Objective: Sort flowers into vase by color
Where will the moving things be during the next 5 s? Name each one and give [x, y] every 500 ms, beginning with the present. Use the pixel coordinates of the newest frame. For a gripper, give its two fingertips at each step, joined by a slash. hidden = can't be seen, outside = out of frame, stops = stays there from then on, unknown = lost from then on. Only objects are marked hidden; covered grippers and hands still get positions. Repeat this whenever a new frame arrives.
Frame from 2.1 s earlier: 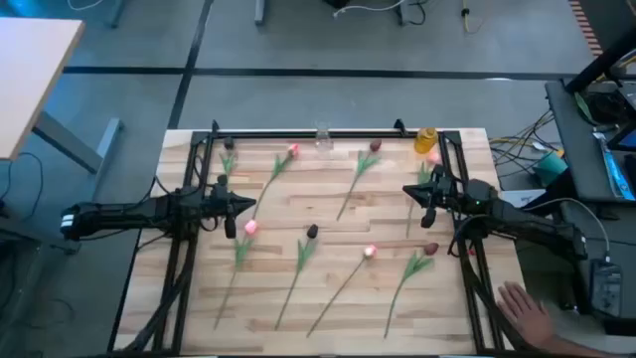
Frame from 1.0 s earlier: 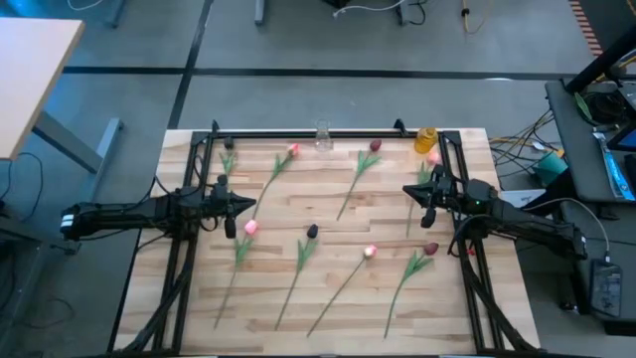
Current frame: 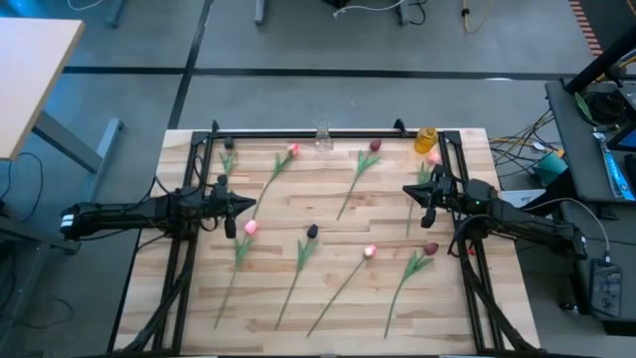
dark red tulip: [359, 177] [359, 177] [359, 177] [359, 177] [359, 177] [359, 177] [359, 177] [359, 177] [358, 176] [359, 170] [367, 147]
robot's right gripper: [401, 190]/[401, 190] [401, 190]/[401, 190] [403, 186]/[403, 186] [409, 167]/[409, 167] [377, 154]/[377, 154] [379, 158]/[380, 158] [373, 155]/[381, 156] [362, 158]/[371, 161] [359, 160]/[367, 163] [367, 157]/[369, 157] [360, 127]/[360, 127]

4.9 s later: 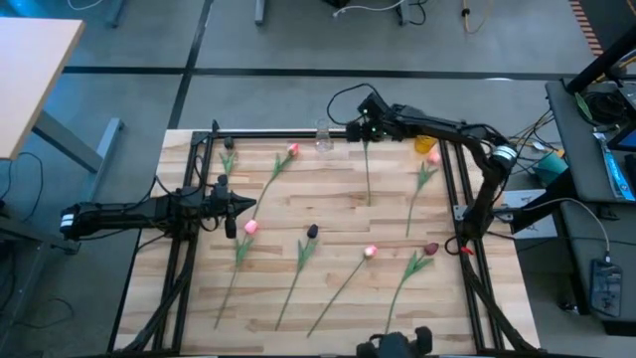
dark red tulip: [366, 155] [372, 116] [374, 99] [377, 81] [385, 71] [400, 73] [415, 75] [436, 82] [437, 93] [431, 97] [427, 101]
robot's left gripper: [256, 203]/[256, 203] [256, 203]/[256, 203] [256, 203]/[256, 203] [256, 200]/[256, 200] [258, 196]/[258, 196] [258, 191]/[258, 191] [256, 187]/[256, 187] stops
robot's right gripper: [363, 133]/[363, 133] [367, 105]/[367, 105] [404, 89]/[404, 89] [393, 72]/[393, 72] [373, 61]/[373, 61] [380, 54]/[380, 54] [416, 50]/[416, 50] [438, 70]/[438, 70] [437, 80]/[437, 80] [430, 86]/[430, 86] [427, 91]/[427, 91]

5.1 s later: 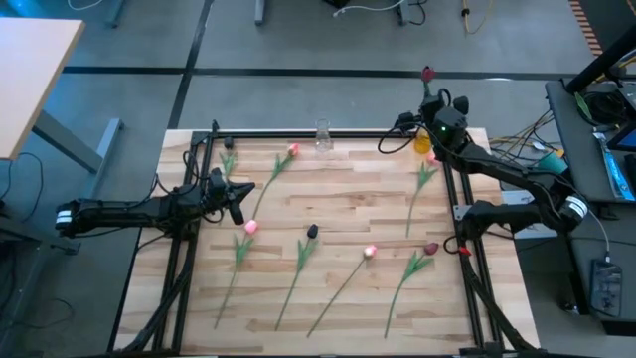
dark red tulip: [426, 102] [425, 112] [431, 113] [425, 109] [422, 106] [424, 104] [427, 100] [426, 88] [372, 82] [343, 93] [334, 90]
robot's left gripper: [255, 185]/[255, 185] [255, 185]/[255, 185] [255, 183]/[255, 183] [253, 174]/[253, 174] [261, 178]/[261, 178] [270, 187]/[270, 187] [268, 185]/[268, 185] stops
robot's right gripper: [426, 94]/[426, 94] [423, 106]/[426, 105] [425, 109]/[435, 107] [426, 116]/[437, 113] [430, 109]/[436, 107] [421, 100]/[431, 96] [421, 97]/[428, 95] [433, 83]/[433, 83] [377, 75]/[377, 75] [345, 80]/[345, 80] [343, 76]/[343, 76]

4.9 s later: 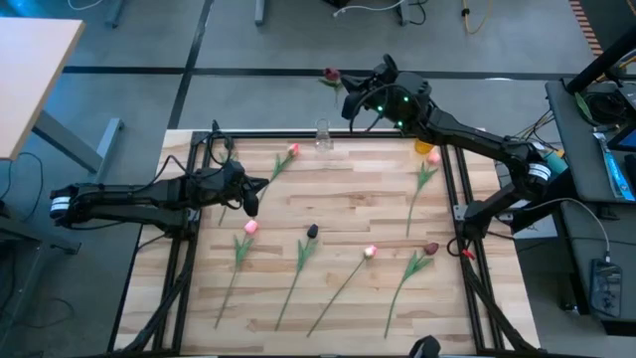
dark red tulip: [334, 89] [332, 91] [322, 87] [323, 83] [329, 78] [330, 78] stops
robot's right gripper: [344, 76]/[344, 76] [342, 79]/[342, 79] [331, 83]/[331, 83] [333, 72]/[333, 72] [339, 71]/[339, 71] [343, 68]/[343, 68] stops

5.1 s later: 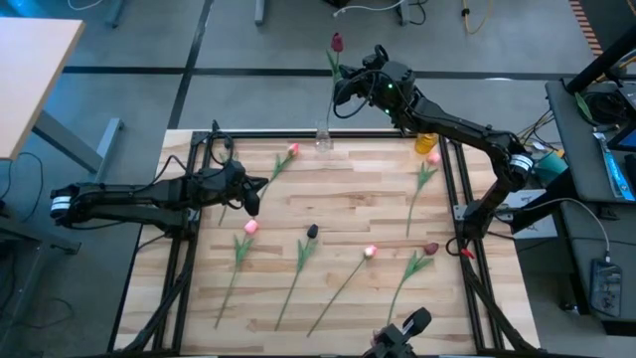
dark red tulip: [333, 76] [336, 89] [339, 100] [331, 108] stops
robot's left gripper: [268, 181]/[268, 181] [268, 180]/[268, 180] [268, 180]/[268, 180] [268, 181]/[268, 181] [268, 181]/[268, 181] [269, 180]/[269, 180] [269, 180]/[269, 180] [269, 180]/[269, 180] [270, 181]/[270, 181] [282, 182]/[282, 182] [277, 174]/[278, 175]
robot's right gripper: [342, 66]/[342, 66] [341, 82]/[341, 82] [339, 91]/[340, 91] [328, 102]/[328, 102] [322, 108]/[327, 105] [330, 105]/[337, 99] [346, 104]/[346, 104] [335, 98]/[335, 98] [339, 90]/[339, 90] [367, 109]/[367, 109] [365, 139]/[365, 139]

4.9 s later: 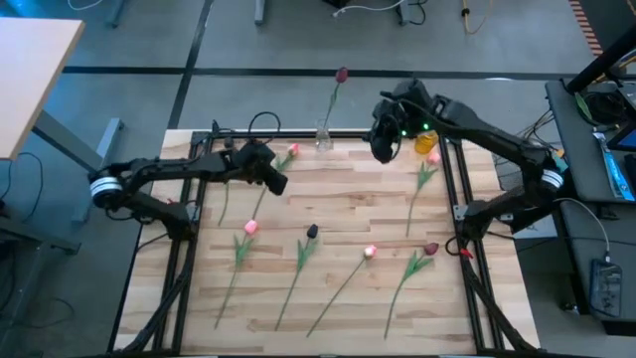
pink tulip: [272, 178] [272, 178] [276, 177] [288, 160] [297, 151] [301, 153] [306, 149] [349, 131] [424, 107] [428, 108] [428, 113]
light pink tulip: [236, 268] [236, 268] [237, 269] [245, 274] [249, 276] stops
robot's left gripper: [280, 177]/[280, 177] [271, 172]/[278, 177] [279, 179]/[280, 180] [292, 164]/[292, 164] [298, 144]/[298, 144] [304, 153]/[304, 153] [304, 153]/[304, 153] [304, 150]/[304, 156] stops
robot's right gripper: [363, 138]/[363, 138] [372, 136]/[372, 136] [373, 136]/[373, 136] [356, 145]/[356, 144] [326, 142]/[328, 137] [308, 140]/[311, 132] [307, 135]/[307, 134] [344, 115]/[344, 114] [425, 90]/[426, 90] [434, 95]/[435, 94] [432, 100]/[433, 100]

